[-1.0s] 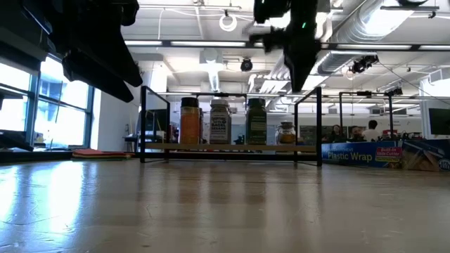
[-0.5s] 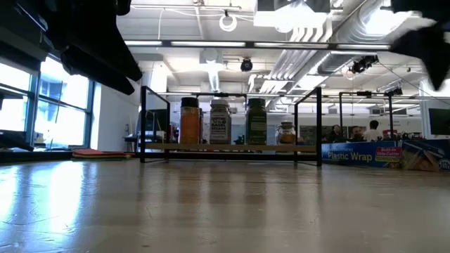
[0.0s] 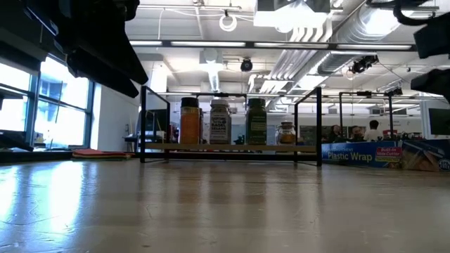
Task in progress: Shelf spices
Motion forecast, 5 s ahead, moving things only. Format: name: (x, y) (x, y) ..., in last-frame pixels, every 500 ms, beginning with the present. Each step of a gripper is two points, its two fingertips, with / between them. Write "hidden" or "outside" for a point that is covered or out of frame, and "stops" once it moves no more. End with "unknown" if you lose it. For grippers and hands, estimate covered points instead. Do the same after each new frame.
small glass spice jar: hidden hidden (311, 96) (291, 129) stops
robot's left gripper: (139, 94)/(147, 83) (140, 93)/(147, 81) (140, 93)/(148, 81) (140, 94)/(147, 81) (140, 93)/(147, 81) (140, 94)/(147, 81) (140, 94)/(147, 81) (151, 82)/(160, 64) (145, 13)/outside (111, 6)/outside (108, 47)/(108, 29)
robot's right gripper: outside outside (309, 85)/(305, 88) (290, 127)/(289, 127) (290, 131)/(290, 129) (286, 130)/(287, 128) (284, 126)/(284, 123) (287, 67)/(285, 70) (333, 49)/(320, 60) (363, 10)/(343, 31) (388, 10)/(362, 33)

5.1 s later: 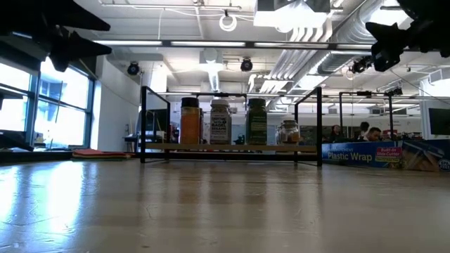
robot's left gripper: (112, 49)/(111, 29) (122, 60)/(119, 41) (136, 60)/(133, 45) (135, 67)/(128, 52) (130, 100)/(126, 94) (128, 91)/(124, 83) (125, 64)/(120, 52) (124, 63)/(119, 50) (124, 64)/(119, 51) (123, 60)/(117, 46) (123, 60)/(118, 47)
robot's right gripper: (396, 0)/(366, 25) (391, 15)/(364, 39) (413, 3)/(379, 28) (404, 11)/(374, 31) (374, 50)/(358, 65) (381, 43)/(362, 58) (386, 41)/(365, 57) stops

